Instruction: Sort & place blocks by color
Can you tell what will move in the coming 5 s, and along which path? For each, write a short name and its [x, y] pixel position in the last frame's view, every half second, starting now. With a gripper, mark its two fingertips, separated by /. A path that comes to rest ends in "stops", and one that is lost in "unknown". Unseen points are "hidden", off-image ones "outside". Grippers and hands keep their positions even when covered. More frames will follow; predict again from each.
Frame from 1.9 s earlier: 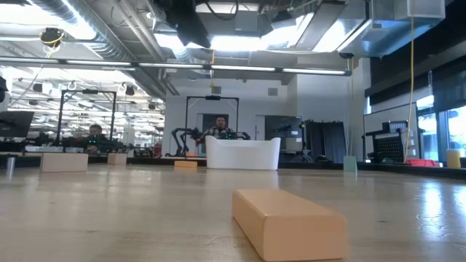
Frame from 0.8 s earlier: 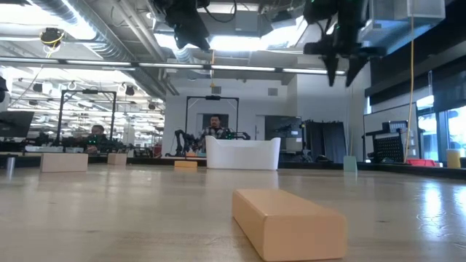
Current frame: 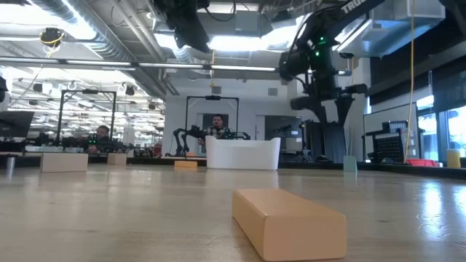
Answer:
robot's right gripper: [326, 131]/[341, 127] [332, 135]/[347, 131] [333, 152]/[349, 149] [333, 150]/[348, 147] [338, 152]/[353, 147] [352, 164]/[368, 159] [341, 164]/[357, 161] [342, 164]/[358, 162] [340, 167]/[356, 166] [346, 167]/[353, 167] [347, 171]/[348, 171]

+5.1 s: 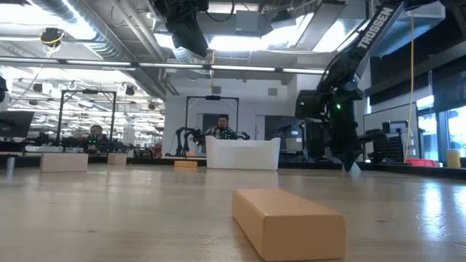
robot's right gripper: [344, 170]/[344, 170] [333, 140]/[333, 140] [340, 125]/[341, 124] [344, 125]/[342, 123] [336, 126]/[334, 125] [341, 119]/[338, 123] [340, 118]/[337, 122] [332, 119]/[329, 123] [330, 118]/[328, 123] [333, 122]/[336, 128] [327, 124]/[331, 128]

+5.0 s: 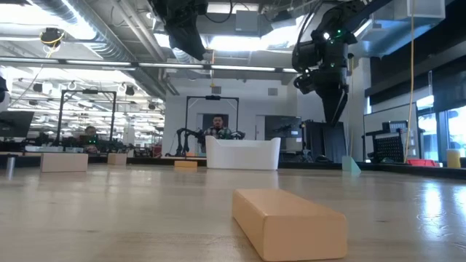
green triangular block: [350, 164] [350, 164] [350, 164] [350, 164] [350, 164] [350, 164] [349, 164] [346, 163] [341, 162] [321, 160] [308, 161]
robot's right gripper: [327, 124]/[331, 128] [332, 126]/[335, 127] [339, 130]/[347, 130] [345, 145]/[350, 144] [340, 159]/[348, 156] [343, 163]/[350, 160] [345, 162]/[347, 161] [346, 161]/[348, 161] [338, 155]/[338, 155] [318, 151]/[318, 151] [305, 150]/[305, 150]

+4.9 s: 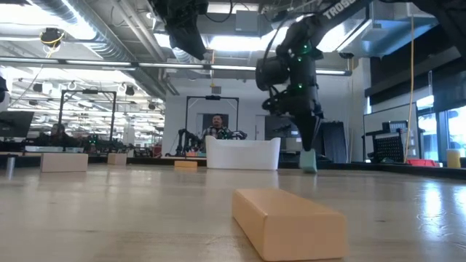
green triangular block: [308, 161] [307, 161] [309, 161] [317, 149] [336, 117] [388, 71] [434, 45] hidden hidden hidden hidden
robot's left gripper: [203, 58]/[205, 52] [203, 58]/[205, 52] [203, 58]/[205, 52] [203, 58]/[205, 52] [203, 58]/[205, 52] [203, 58]/[205, 52] [204, 57]/[206, 51] [204, 57]/[206, 51] [204, 57]/[206, 51] [209, 54]/[211, 47] [214, 26]/[207, 13]
robot's right gripper: [306, 150]/[306, 150] [306, 148]/[306, 148] [302, 145]/[302, 146] [323, 142]/[323, 142] [336, 97]/[336, 97] [388, 52]/[388, 52] [438, 22]/[438, 22] outside outside outside outside

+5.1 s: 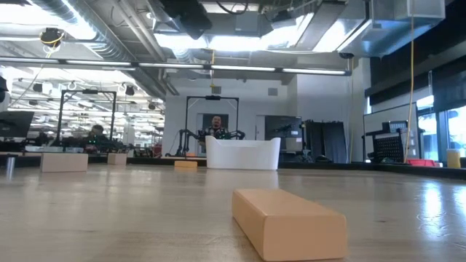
robot's left gripper: [211, 23]/[203, 9] [206, 24]/[195, 9] [205, 29]/[196, 16] [199, 32]/[189, 18] [177, 38]/[167, 22] [129, 43]/[137, 30] [105, 40]/[111, 29] [81, 62]/[92, 59] [66, 130]/[76, 131] [65, 159]/[74, 161] [46, 172]/[53, 174]
robot's right gripper: outside outside outside outside [463, 3]/outside [396, 36]/[397, 39] [334, 15]/[334, 20] [321, 16]/[321, 21] [316, 11]/[316, 17] stops

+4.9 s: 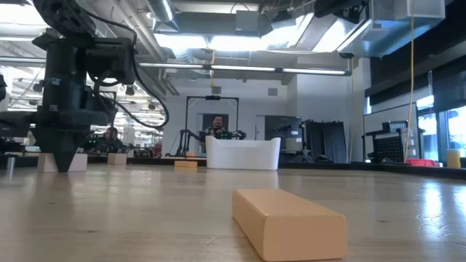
pale pink rectangular block: [63, 162] [81, 131] [70, 48] hidden hidden hidden hidden hidden hidden hidden hidden
robot's left gripper: [47, 172]/[55, 174] [64, 159]/[71, 158] [71, 62]/[75, 52] outside outside outside outside outside outside [13, 15]/outside outside
robot's right gripper: [316, 11]/[316, 17] [310, 5]/[309, 11] [310, 5]/[309, 11] [299, 2]/[299, 7] outside/[295, 1] outside/[295, 1] outside outside outside outside/[290, 3] outside/[290, 3]

